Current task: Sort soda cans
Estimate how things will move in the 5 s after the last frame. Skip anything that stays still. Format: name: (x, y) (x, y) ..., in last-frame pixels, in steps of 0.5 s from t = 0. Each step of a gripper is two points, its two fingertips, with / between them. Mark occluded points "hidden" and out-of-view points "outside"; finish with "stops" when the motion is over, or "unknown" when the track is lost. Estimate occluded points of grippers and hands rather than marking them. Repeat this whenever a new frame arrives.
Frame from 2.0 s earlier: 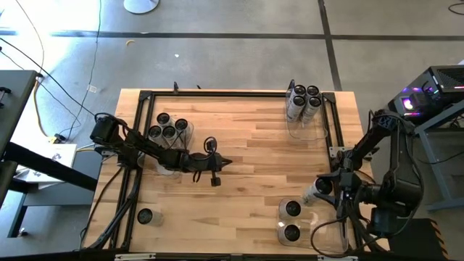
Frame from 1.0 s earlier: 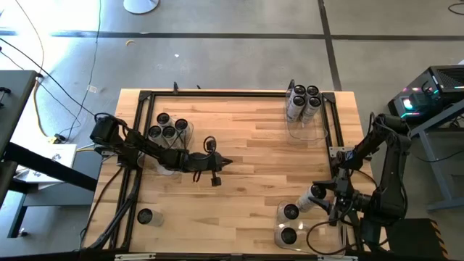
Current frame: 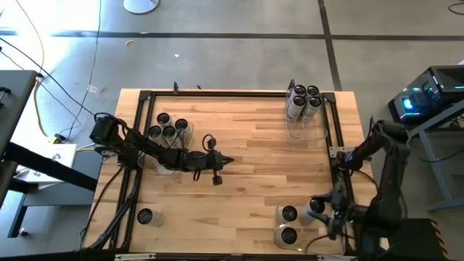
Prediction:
silver soda can: (312, 210) (306, 213) (303, 207) (302, 207) (302, 207) (302, 207) (302, 207) (302, 207) (302, 207) (302, 207) hidden
robot's left gripper: (234, 160)/(234, 160) (234, 159)/(234, 159) (234, 159)/(234, 159) (235, 158)/(235, 158) (228, 160)/(228, 160) (204, 155)/(203, 163) (167, 184)/(165, 194) (150, 197)/(152, 214) (137, 211)/(138, 230) (136, 206)/(136, 224) (147, 207)/(147, 224)
robot's right gripper: (309, 210)/(312, 198) (299, 216)/(303, 203) (296, 211)/(302, 195) (299, 205)/(307, 187) (306, 193)/(312, 171) (269, 205)/(270, 182) (237, 186)/(234, 163) (243, 208)/(235, 186) (242, 210)/(236, 187) (242, 214)/(239, 190) (240, 219)/(237, 195)

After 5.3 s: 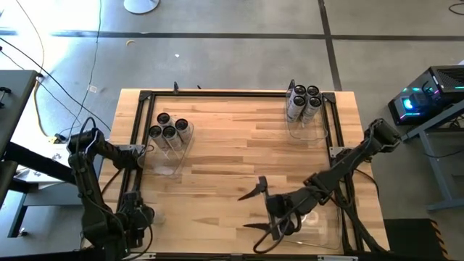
silver soda can: (152, 217) (154, 217) (157, 218) (194, 222) (203, 209) (212, 196) hidden hidden hidden (221, 189) (221, 190)
robot's left gripper: (149, 206)/(149, 223) (155, 208)/(156, 226) (164, 212)/(164, 227) (197, 211)/(196, 226) (219, 188)/(221, 202) (220, 176)/(223, 189) (218, 177)/(221, 192) (219, 175)/(223, 190) (220, 175)/(223, 191) (219, 174)/(222, 192) (200, 179)/(204, 198)
robot's right gripper: (243, 225)/(239, 200) (245, 227)/(240, 203) (245, 228)/(240, 203) (246, 226)/(243, 203) (249, 222)/(249, 200) (250, 221)/(250, 199) (250, 220)/(251, 199) (250, 220)/(251, 199) (250, 220)/(251, 199) (249, 215)/(251, 193) (225, 202)/(231, 182)

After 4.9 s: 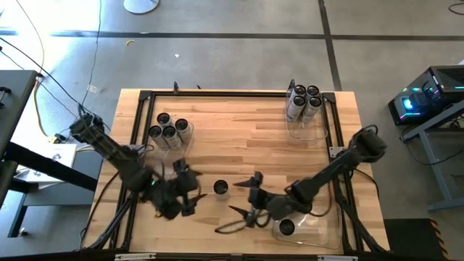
silver soda can: (221, 190) (221, 190) (222, 189) (254, 213) (302, 233) (317, 231) (311, 227) (305, 227) (301, 228) stops
robot's left gripper: (203, 174)/(207, 193) (201, 186)/(205, 205) (201, 184)/(206, 202) (202, 187)/(206, 205) stops
robot's right gripper: (230, 206)/(234, 185) (213, 197)/(220, 179) (214, 191)/(221, 175) (231, 208)/(233, 193) (323, 254)/(316, 233) (321, 235)/(318, 218) (302, 234)/(302, 218) (296, 232)/(299, 218) (297, 232)/(300, 218) (295, 234)/(299, 217) (299, 233)/(306, 214)

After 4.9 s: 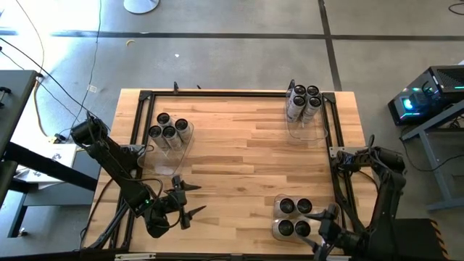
silver soda can: (302, 207) (302, 207) hidden hidden (302, 207) (302, 207) (302, 207) (302, 207) (302, 207) (301, 206) (293, 203)
clear plastic bin: (307, 221) (307, 221) (307, 221) (307, 221) (307, 221) (307, 221) (307, 221) (307, 221) (307, 221) (306, 221) (300, 214)
robot's left gripper: (201, 188)/(206, 206) (207, 199)/(207, 218) (233, 205)/(223, 221) (240, 199)/(228, 211) (247, 186)/(236, 199) (259, 214)/(243, 221) (269, 222)/(258, 226) (275, 218)/(268, 222) (276, 218)/(269, 222) (275, 220)/(270, 222) (268, 225)/(267, 226)
robot's right gripper: (299, 234)/(305, 216) (292, 227)/(299, 208) (260, 200)/(266, 181) (273, 170)/(284, 154) (279, 165)/(285, 149) (283, 161)/(287, 147) (285, 164)/(286, 151) stops

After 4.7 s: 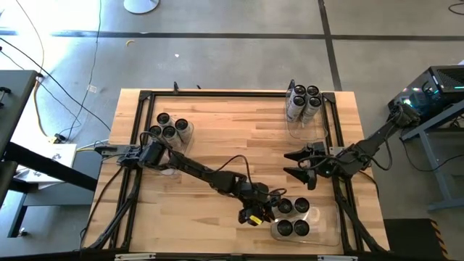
silver soda can: (300, 206) (288, 201) (284, 194) (278, 186) (272, 179) (271, 178) stops
silver soda can: (283, 207) (274, 208) (271, 202) (268, 196) (265, 192) (264, 191) stops
silver soda can: (282, 228) (280, 228) (279, 221) (280, 212) (281, 205) stops
silver soda can: (299, 228) (294, 221) (293, 212) (291, 201) (288, 191) (286, 190) stops
clear plastic bin: (305, 220) (297, 210) (292, 202) (287, 192) (281, 184) (281, 183) (281, 183) (281, 183) (281, 183) (281, 183) (277, 183)
robot's left gripper: (272, 221)/(270, 222) (266, 227)/(266, 227) (262, 221)/(262, 221) (266, 210)/(266, 210) (268, 209)/(267, 209) (268, 208)/(265, 215) (266, 215)/(260, 224) (238, 189)/(236, 196) (227, 181)/(227, 189) (229, 176)/(229, 183) (219, 166)/(219, 173)
robot's right gripper: (284, 168)/(284, 156) (287, 164)/(286, 153) (287, 164)/(286, 152) (287, 168)/(286, 155) (287, 168)/(285, 155) (287, 169)/(285, 156) (285, 168)/(285, 155) (293, 151)/(303, 141) (290, 154)/(297, 148) (284, 156)/(287, 151) (275, 151)/(275, 151)

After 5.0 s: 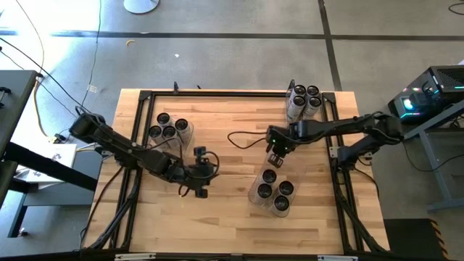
silver soda can: (268, 179) (248, 168) (241, 152) (238, 140) (237, 138) (237, 137) (237, 137) (237, 137) (237, 137) (235, 133) (230, 123)
silver soda can: (262, 193) (241, 181) (236, 165) (234, 152) (235, 150) (235, 149) (235, 149) (235, 149) (235, 149) (233, 145) (232, 136)
silver soda can: (280, 205) (257, 194) (253, 173) (252, 157) (252, 156) (252, 156) (252, 156) (252, 156) (252, 156) (250, 150) (248, 137)
silver soda can: (284, 190) (262, 180) (257, 160) (254, 145) (253, 144) (253, 144) (253, 144) (253, 144) (253, 144) (251, 138) (246, 125)
clear plastic bin: (277, 183) (258, 173) (250, 152) (246, 138) (246, 138) (246, 138) (246, 138) (246, 138) (246, 138) (244, 134) (239, 123)
robot's left gripper: (219, 166)/(219, 173) (207, 154)/(209, 161) (205, 143)/(207, 149) (207, 136)/(209, 142) (208, 134)/(209, 140) (206, 136)/(208, 142) (205, 140)/(207, 145) (219, 142)/(220, 149) (221, 152)/(222, 159) stops
robot's right gripper: (275, 151)/(275, 151) (259, 142)/(259, 142) (245, 128)/(245, 127) (241, 111)/(241, 110) (239, 113)/(238, 111) (238, 111)/(237, 103) (249, 88)/(252, 79) (255, 150)/(255, 149) (254, 186)/(254, 186) (252, 165)/(252, 165) (252, 150)/(252, 150)

